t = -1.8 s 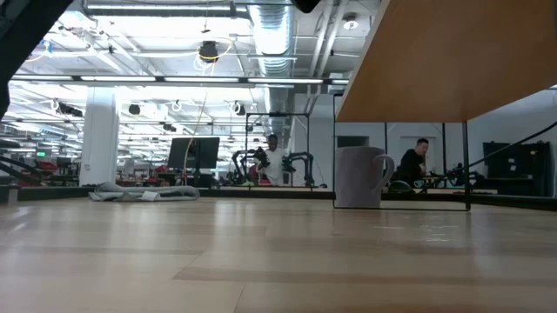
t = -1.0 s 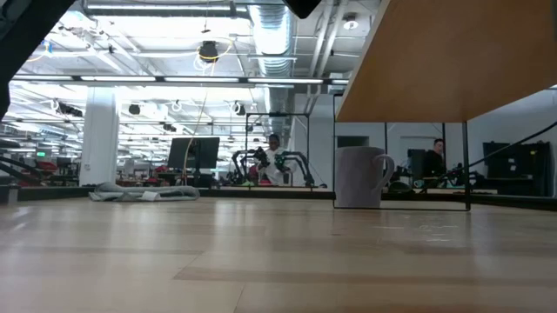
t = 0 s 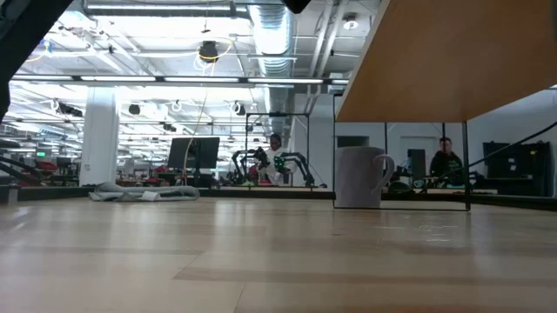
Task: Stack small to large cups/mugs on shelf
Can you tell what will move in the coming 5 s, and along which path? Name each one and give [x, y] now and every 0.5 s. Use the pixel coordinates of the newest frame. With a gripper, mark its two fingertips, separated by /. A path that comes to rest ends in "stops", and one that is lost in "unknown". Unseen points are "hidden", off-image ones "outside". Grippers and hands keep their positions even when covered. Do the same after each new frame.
robot's left gripper: outside outside outside outside outside outside [302, 28]/[314, 15] [246, 10]/[253, 6] [228, 23]/[233, 16] [225, 27]/[229, 18] [227, 28]/[231, 17]
robot's right gripper: [462, 35]/[466, 31] [460, 32]/[464, 29] [459, 32]/[464, 29] [461, 34]/[465, 31] [462, 35]/[466, 31] [462, 35]/[466, 31] [454, 25]/[458, 27] [448, 13]/[451, 20] [441, 1]/[445, 11] outside outside

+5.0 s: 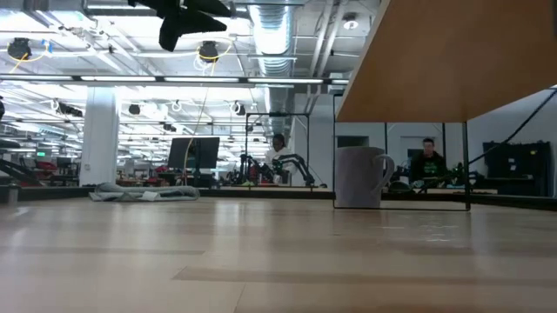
robot's left gripper: [227, 28]/[231, 17] [232, 42]/[237, 33] [261, 57]/[265, 48] [261, 53]/[264, 44] [262, 49]/[265, 38] stops

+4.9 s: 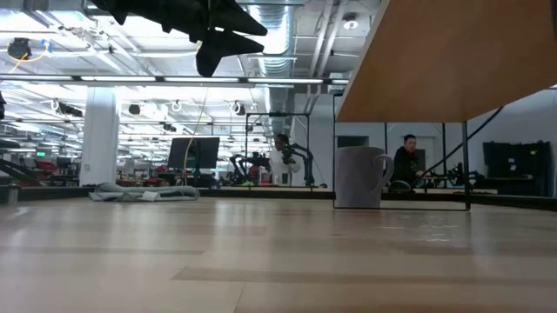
robot's left gripper: [262, 48]/[264, 36] [262, 48]/[264, 36] [262, 48]/[264, 35] [262, 48]/[264, 36] [262, 48]/[264, 36] [262, 48]/[264, 36] [261, 52]/[263, 39] [261, 52]/[263, 39] [261, 52]/[263, 39] [260, 56]/[263, 47] [256, 69]/[260, 62]
robot's right gripper: outside outside outside outside outside outside/[511, 14] outside/[511, 12] outside/[535, 14] outside/[542, 50] [468, 41]/[468, 43] [449, 53]/[458, 56]

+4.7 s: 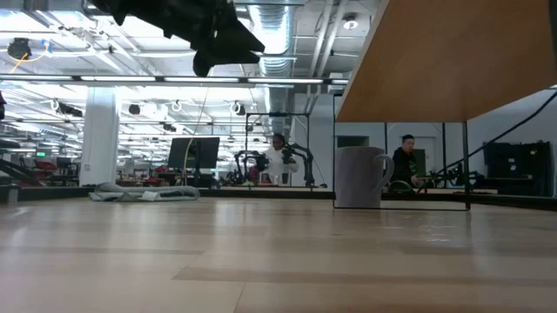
robot's left gripper: [259, 60]/[262, 52] [254, 73]/[258, 67] [251, 81]/[255, 75] [246, 90]/[251, 84] [246, 90]/[250, 85] [243, 94]/[247, 90] [243, 95]/[247, 91] [239, 101]/[243, 96] stops
robot's right gripper: [462, 48]/[467, 49] [438, 60]/[449, 63] [408, 95]/[418, 99] [374, 111]/[384, 118] [367, 115]/[375, 122] [373, 125]/[382, 130] [364, 130]/[374, 136] [355, 151]/[364, 157] [355, 153]/[364, 159] [353, 161]/[363, 166] [357, 163]/[363, 167]

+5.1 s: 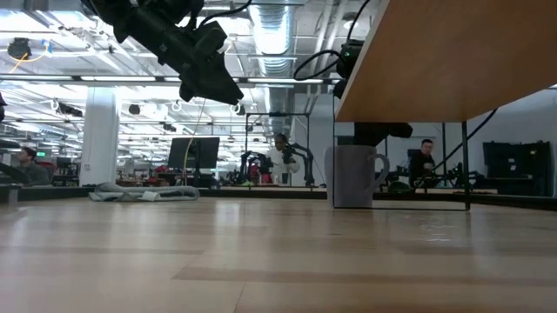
lavender mug: [353, 177] [352, 176] [351, 176] [350, 174] [351, 167] [347, 123] [349, 74] hidden hidden hidden hidden
robot's right gripper: [357, 163]/[363, 166] [357, 163]/[363, 167] [357, 167]/[363, 170] [356, 167]/[357, 167] [356, 162]/[356, 162] [353, 117]/[353, 117] [357, 67]/[357, 67] [366, 8]/[366, 8] outside outside outside

